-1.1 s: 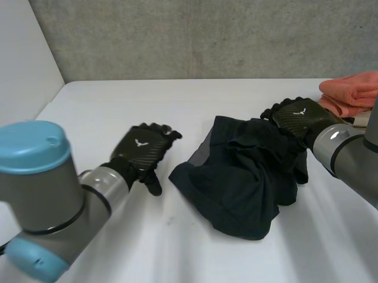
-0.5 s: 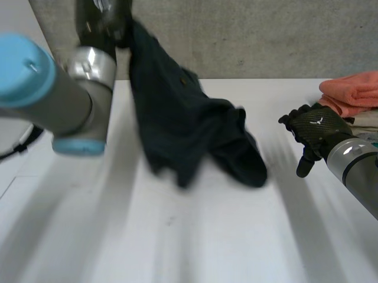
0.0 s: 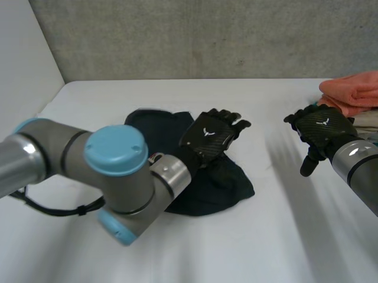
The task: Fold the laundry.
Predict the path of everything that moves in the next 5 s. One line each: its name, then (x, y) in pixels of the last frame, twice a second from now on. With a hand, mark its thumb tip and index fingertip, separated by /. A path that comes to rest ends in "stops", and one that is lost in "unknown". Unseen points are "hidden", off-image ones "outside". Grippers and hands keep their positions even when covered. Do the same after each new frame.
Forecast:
dark shorts: (180, 164) (176, 164) (175, 144) (175, 112) (174, 81) (176, 112) (179, 143) (186, 180) (191, 199) (193, 190) (195, 182)
left robot hand: (220, 170)/(249, 124) (145, 161)/(160, 129) (125, 158)/(135, 137) (124, 137)/(133, 113) (123, 115)/(132, 89) (116, 143)/(128, 110) (118, 180)/(130, 154) (109, 238)/(124, 216) (100, 263)/(118, 239) (101, 249)/(119, 226) (103, 235)/(120, 212)
right robot hand: (305, 173)/(286, 120) (253, 188)/(234, 153) (237, 176)/(225, 154) (243, 140)/(232, 119) (248, 104)/(238, 85) (249, 138)/(236, 118) (250, 170)/(236, 149) (270, 204)/(256, 184) (283, 221)/(268, 202) (282, 212)/(266, 194) (280, 203)/(264, 185)

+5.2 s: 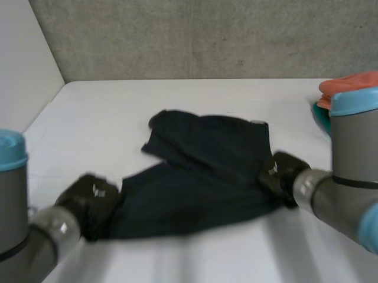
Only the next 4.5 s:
dark shorts: (196, 179) (197, 125) (180, 61) (187, 136) (192, 196) (192, 194) (190, 191) (189, 190) (191, 188) (193, 187)
left robot hand: (103, 230)/(120, 206) (116, 91)/(126, 74) (98, 57)/(106, 38) (108, 128)/(125, 96) (128, 163)/(146, 128) (145, 166)/(156, 150) (120, 160)/(128, 147) (116, 164)/(124, 150) (124, 224)/(137, 205) (129, 259)/(144, 237)
right robot hand: (280, 199)/(263, 182) (266, 88)/(256, 71) (253, 60)/(243, 38) (263, 150)/(250, 130) (270, 221)/(254, 202) (270, 215)/(255, 196) (267, 213)/(250, 193) (269, 211)/(253, 190) (269, 191)/(253, 171) (269, 179)/(252, 159)

